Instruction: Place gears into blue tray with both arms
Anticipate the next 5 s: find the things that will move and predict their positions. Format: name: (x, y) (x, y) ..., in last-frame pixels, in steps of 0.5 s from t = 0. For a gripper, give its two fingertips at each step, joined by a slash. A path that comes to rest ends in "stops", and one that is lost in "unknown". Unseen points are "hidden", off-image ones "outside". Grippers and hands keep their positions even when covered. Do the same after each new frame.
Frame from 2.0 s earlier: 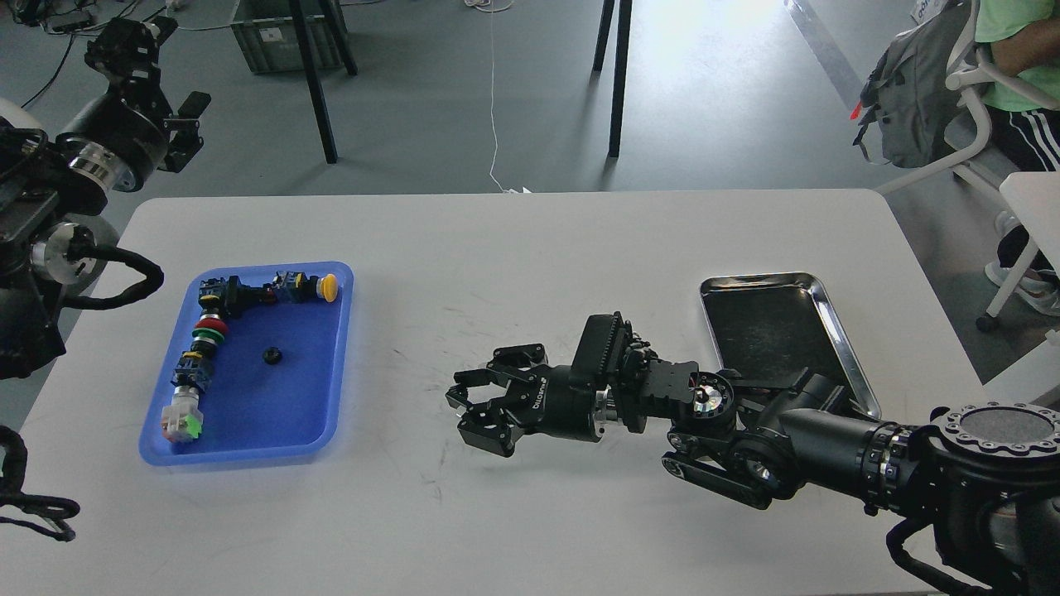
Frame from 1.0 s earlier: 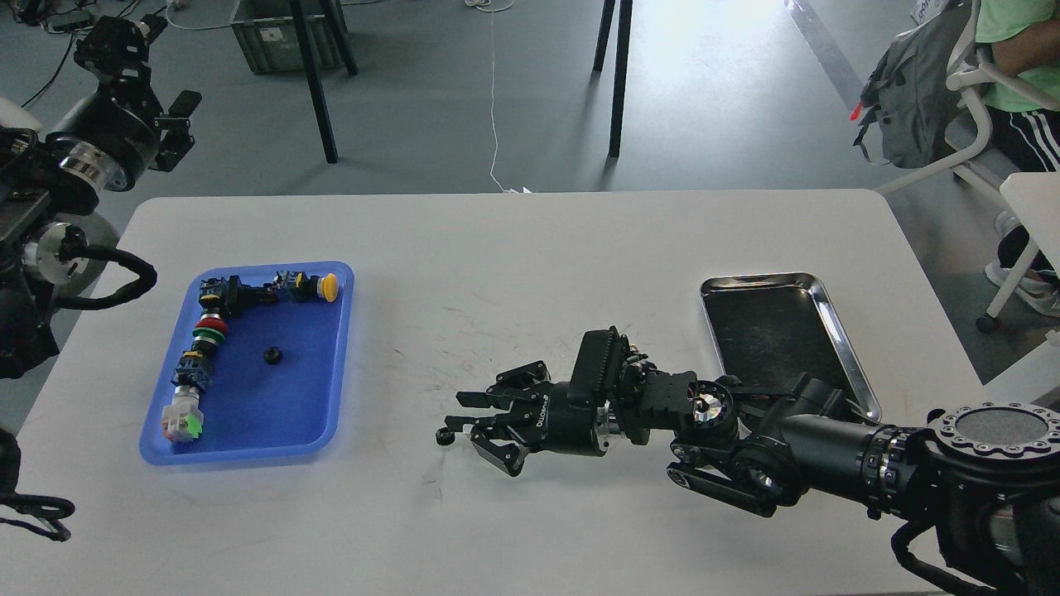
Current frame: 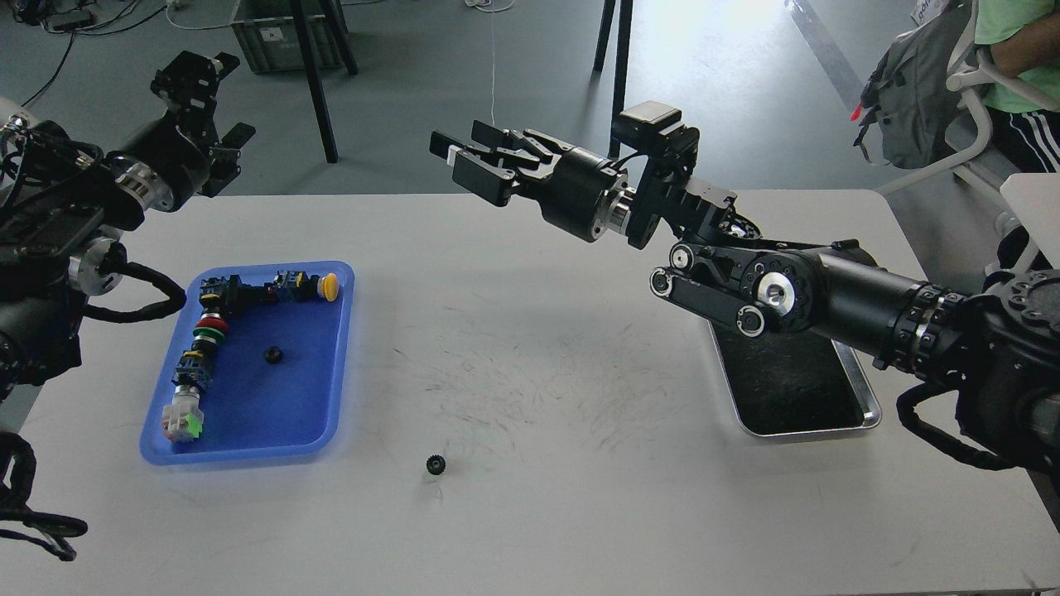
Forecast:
robot's left gripper: (226, 60)/(245, 124) (245, 67)/(260, 130) (301, 90)/(302, 149) (255, 7)/(279, 78) (376, 88)/(387, 151) (432, 158)/(416, 207) (392, 164)/(374, 212) (442, 180)/(418, 219) (457, 325)/(419, 310) (402, 400)/(369, 358) (371, 434)/(341, 386)
robot's right gripper: (423, 161)/(461, 147) outside/(673, 17) (750, 28)/(759, 74) (774, 44)/(778, 90) (778, 50)/(781, 97) (782, 53)/(784, 100) (788, 52)/(789, 99) (788, 51)/(789, 98) (820, 50)/(814, 108) (838, 77)/(827, 135) (840, 85)/(828, 142)

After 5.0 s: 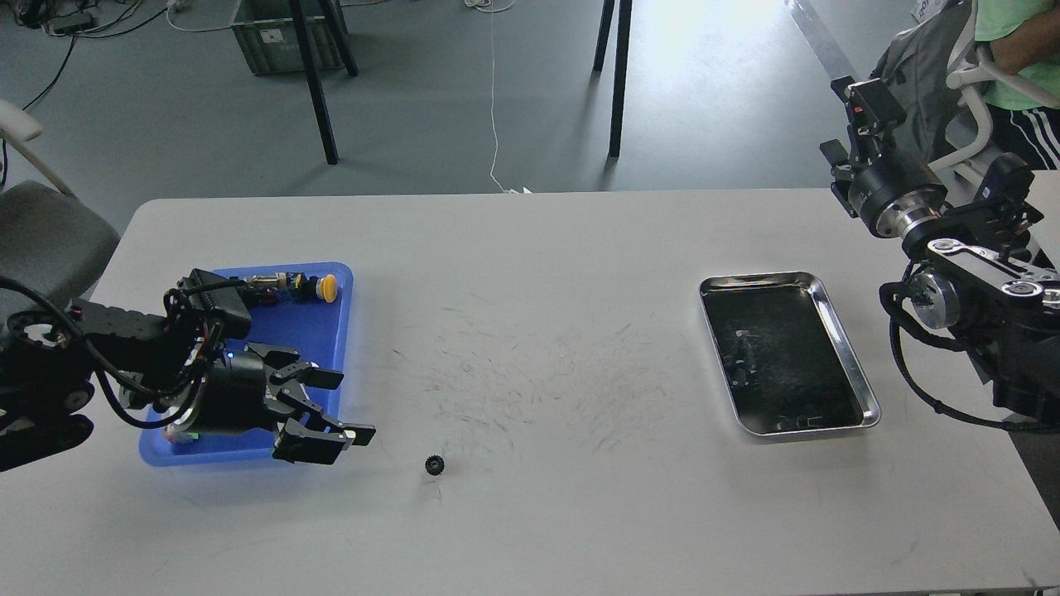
robot's left gripper: (373, 432)/(342, 384) (359, 467)/(335, 410) (405, 477)/(388, 412) (457, 479)/(445, 413) (451, 486)/(441, 425) (448, 488)/(438, 435) (450, 484)/(441, 436) (447, 485)/(439, 443) (443, 488)/(438, 451) (448, 482)/(444, 451) (442, 474)/(440, 453)
robot's right gripper: (840, 84)/(828, 141) (855, 103)/(837, 160) (854, 138)/(835, 193) (854, 145)/(836, 199) stops

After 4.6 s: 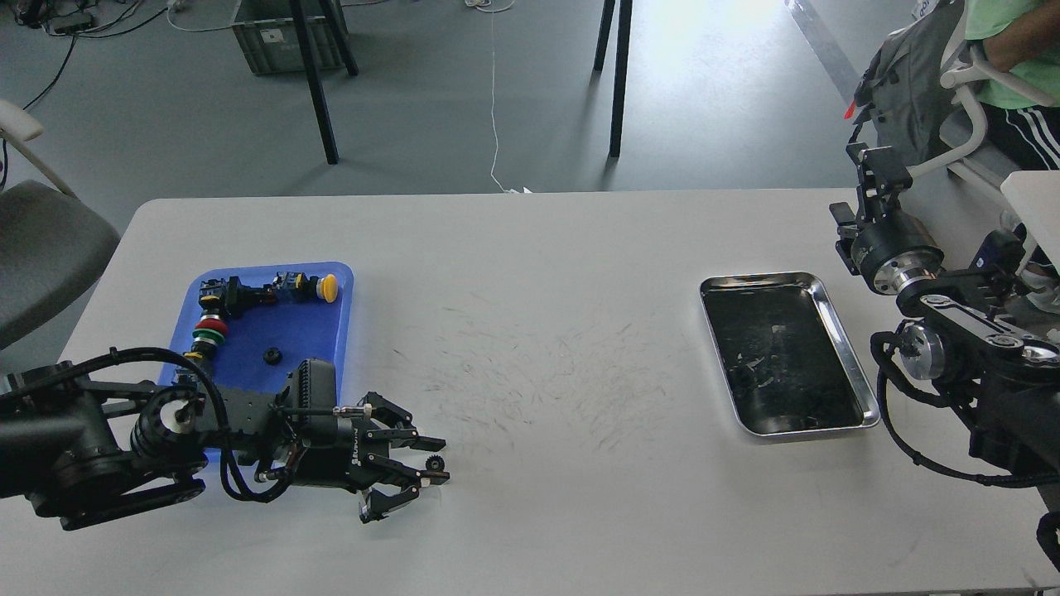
small black gear: (434, 464) (423, 445) (412, 426) (341, 379) (273, 360) (270, 373) (267, 385) (263, 396) stops
robot's left gripper: (446, 479)/(443, 451) (440, 473)/(438, 454) (422, 446)/(420, 432) (339, 360)/(335, 345) (280, 367)/(274, 354) (275, 388)/(268, 374) (274, 390)/(266, 375) (272, 408)/(252, 376) (264, 255)/(225, 245) (240, 103)/(229, 143) (244, 21)/(261, 86)
robot's right gripper: (854, 149)/(837, 203) (861, 151)/(844, 205) (856, 152)/(840, 206) (853, 152)/(836, 205) (854, 149)/(838, 203) (853, 148)/(836, 202) (858, 123)/(838, 178) (858, 123)/(838, 179) (856, 108)/(835, 166) (845, 45)/(819, 108) (832, 17)/(784, 83)

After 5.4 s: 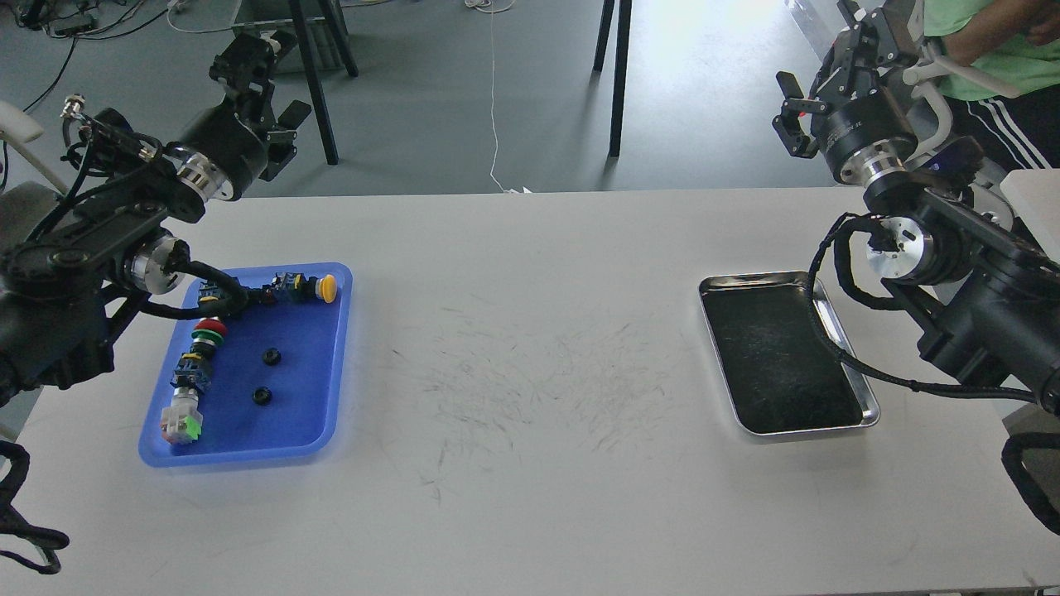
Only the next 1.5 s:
robot's left gripper: (288, 39)/(305, 103) (304, 57)/(325, 121) (279, 24)/(317, 90) (273, 28)/(313, 94)
robot's right gripper: (847, 4)/(786, 70) outside/(788, 58) (828, 34)/(763, 93) (815, 45)/(750, 101)

